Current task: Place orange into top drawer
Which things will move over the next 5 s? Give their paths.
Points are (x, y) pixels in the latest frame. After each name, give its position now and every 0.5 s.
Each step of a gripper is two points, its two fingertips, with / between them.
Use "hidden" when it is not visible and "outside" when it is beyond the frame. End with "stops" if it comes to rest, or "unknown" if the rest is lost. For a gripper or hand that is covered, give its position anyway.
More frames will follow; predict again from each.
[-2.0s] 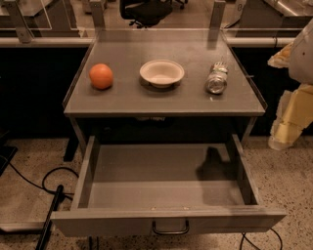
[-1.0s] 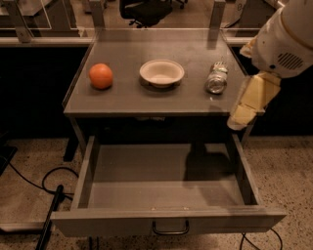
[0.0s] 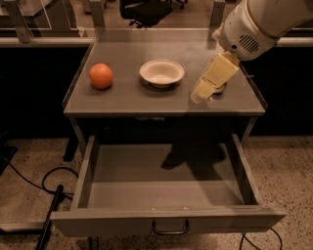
robot gripper with yellow fingers: (196, 99)/(214, 36) (174, 101)/(197, 43) (161, 101)/(186, 47) (153, 99)/(178, 48) (132, 91)/(156, 42) (129, 92)/(154, 43) (114, 90)/(137, 41) (106, 88)/(127, 41) (99, 89)/(121, 43) (97, 88)/(119, 44) (93, 88)/(115, 47)

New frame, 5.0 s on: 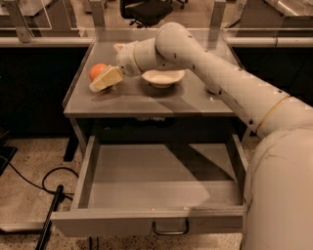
orange: (101, 76) (101, 76) (101, 76) (101, 76) (101, 76) (102, 75) (102, 75) (101, 73) (101, 70) (104, 77) (108, 84)
robot gripper with yellow fingers: (93, 88)/(115, 47) (90, 89)/(112, 49) (89, 90)/(111, 51) (88, 89)/(108, 55) (89, 86)/(105, 58) (90, 82)/(101, 61) (90, 81)/(100, 62) (90, 78)/(100, 59) (89, 76)/(100, 55) (90, 83)/(104, 62) (92, 89)/(109, 69)

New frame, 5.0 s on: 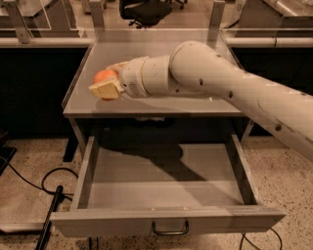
orange: (108, 84) (109, 95) (113, 106) (119, 119) (125, 131) (126, 150) (127, 161) (126, 163) (131, 167) (136, 169) (141, 168)
robot gripper with yellow fingers: (92, 89)/(109, 69) (93, 100)/(110, 78) (96, 111)/(115, 90) (101, 123)/(122, 103) (106, 136)/(129, 115) (107, 153)/(130, 135) (109, 164)/(132, 147) (108, 164)/(131, 148) (113, 168)/(136, 154) (120, 170)/(142, 157) (127, 169)/(148, 158)

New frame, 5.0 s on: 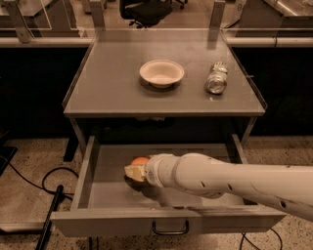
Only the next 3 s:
orange: (141, 168) (142, 171) (142, 176) stops
robot gripper with yellow fingers: (127, 169)/(148, 158) (128, 172)/(149, 160) (127, 177)/(148, 165) (126, 177)/(147, 165) stops

